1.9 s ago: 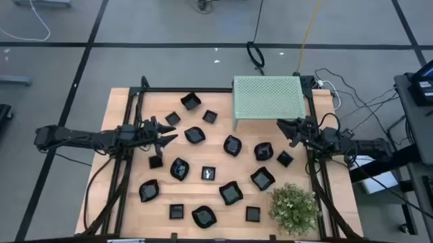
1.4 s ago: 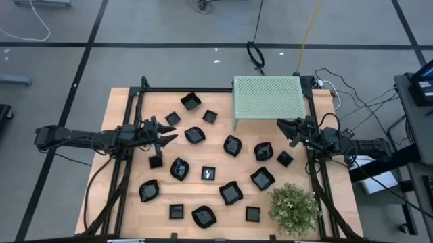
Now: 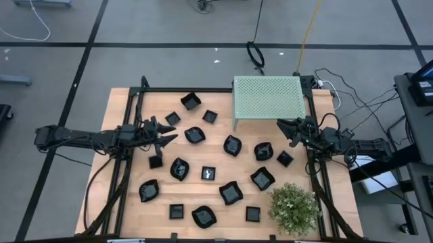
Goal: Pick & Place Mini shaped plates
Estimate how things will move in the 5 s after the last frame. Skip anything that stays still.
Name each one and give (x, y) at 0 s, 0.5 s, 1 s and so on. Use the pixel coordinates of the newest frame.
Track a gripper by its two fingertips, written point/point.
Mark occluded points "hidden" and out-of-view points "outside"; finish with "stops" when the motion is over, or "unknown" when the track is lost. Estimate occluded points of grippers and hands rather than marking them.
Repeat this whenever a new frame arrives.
black wavy mini plate: (264, 151) (264, 151) (264, 151) (264, 151) (264, 151) (264, 151) (264, 151) (264, 151) (263, 151) (261, 144) (265, 120)
robot's right gripper: (277, 123)/(277, 121) (277, 123)/(277, 121) (277, 123)/(278, 120) (278, 122)/(278, 119) (277, 120)/(278, 116) (265, 147)/(265, 142) (270, 161)/(268, 155) (268, 160)/(265, 155) (267, 160)/(266, 158) (263, 156)/(263, 156) (271, 115)/(271, 115)

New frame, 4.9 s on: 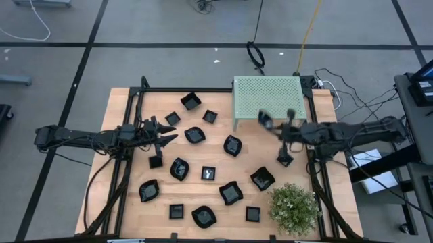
black wavy mini plate: (265, 120) hidden hidden hidden (286, 86) stops
black square mini plate: (285, 159) (285, 159) (285, 159) (285, 159) (285, 159) (285, 159) (285, 159) hidden hidden hidden (270, 157)
robot's right gripper: (267, 126)/(267, 125) (283, 96)/(283, 96) (281, 90)/(281, 90) (281, 92)/(282, 91) (282, 97)/(286, 95) (284, 136)/(286, 133) (282, 165)/(284, 162) (275, 163)/(279, 156) (280, 163)/(285, 157) (283, 165)/(283, 165) (274, 163)/(274, 163)

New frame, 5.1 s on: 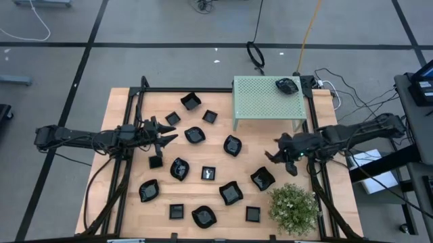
black square mini plate: (270, 157) (262, 110) (267, 92) stops
robot's left gripper: (177, 129)/(178, 135) (177, 129)/(178, 135) (177, 129)/(178, 135) (177, 129)/(178, 135) (177, 129)/(178, 135) (177, 129)/(178, 135) (175, 124)/(177, 130) (174, 120)/(175, 125) (175, 123)/(176, 128) (177, 130)/(176, 135) (177, 131)/(176, 135)
robot's right gripper: (270, 160)/(270, 160) (262, 113)/(262, 113) (266, 96)/(266, 96) (265, 97)/(265, 97) (265, 99)/(266, 96) (268, 96)/(270, 91) (276, 86)/(279, 83) (253, 113)/(255, 110) (246, 158)/(246, 153) (238, 155)/(236, 152) (237, 155)/(235, 153)

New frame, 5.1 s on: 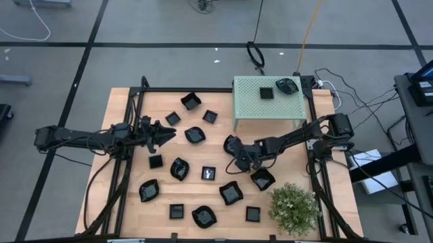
black wavy mini plate: (233, 145) (233, 145) (244, 132) (279, 79) hidden hidden hidden hidden hidden hidden hidden
robot's left gripper: (177, 131)/(176, 135) (177, 131)/(176, 135) (177, 130)/(176, 135) (176, 127)/(176, 131) (175, 122)/(175, 126) stops
robot's right gripper: (237, 155)/(235, 153) (237, 154)/(236, 154) (239, 140)/(239, 140) (282, 79)/(282, 79) (282, 82)/(282, 82) (283, 85)/(283, 85) (278, 83)/(280, 83) (277, 82)/(283, 79) (276, 88)/(281, 85) (278, 87)/(281, 85) (280, 85)/(280, 85)

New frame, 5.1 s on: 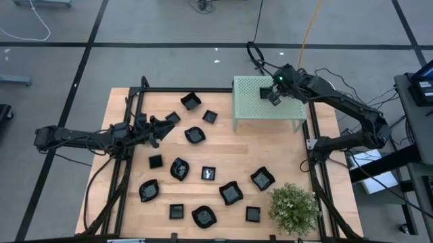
black wavy mini plate: (195, 135) (195, 135) (195, 135) (195, 135) (195, 135) (195, 135) (195, 135) (198, 134) (212, 130) (228, 130) (227, 138)
robot's left gripper: (174, 122)/(175, 126) (174, 120)/(174, 124) (173, 119)/(174, 123) (174, 120)/(174, 124) (182, 120)/(185, 125) (195, 138)/(195, 145) (192, 138)/(190, 145) (193, 142)/(193, 142) (213, 136)/(213, 136) (222, 137)/(222, 137) (220, 143)/(219, 144)
robot's right gripper: (281, 84)/(281, 84) (287, 87)/(287, 87) (284, 87)/(288, 84) (278, 81)/(282, 78) (277, 80)/(281, 76) (277, 80)/(281, 76) (277, 80)/(281, 76) (278, 80)/(281, 76) (259, 93)/(261, 90) (241, 116)/(239, 109) (240, 136)/(236, 130)

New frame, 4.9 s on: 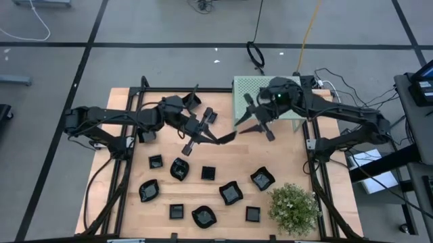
black wavy mini plate: (227, 138) (227, 139) (230, 136) (232, 126) (234, 119) hidden hidden hidden hidden hidden hidden
robot's left gripper: (220, 143)/(220, 144) (220, 144)/(219, 144) (223, 135)/(221, 138) (226, 123)/(223, 134) (213, 83)/(221, 94) (210, 80)/(219, 89) (209, 78)/(218, 87) (209, 78)/(218, 87) (209, 81)/(218, 89) (204, 109)/(211, 117) (205, 115)/(207, 126)
robot's right gripper: (240, 133)/(236, 126) (238, 142)/(235, 138) (237, 140)/(237, 140) (235, 128)/(235, 128) (241, 116)/(241, 116) (286, 89)/(286, 89) (285, 89)/(285, 89) (286, 87)/(286, 87) (283, 88)/(287, 85) (282, 83)/(286, 80) (280, 76)/(285, 73)

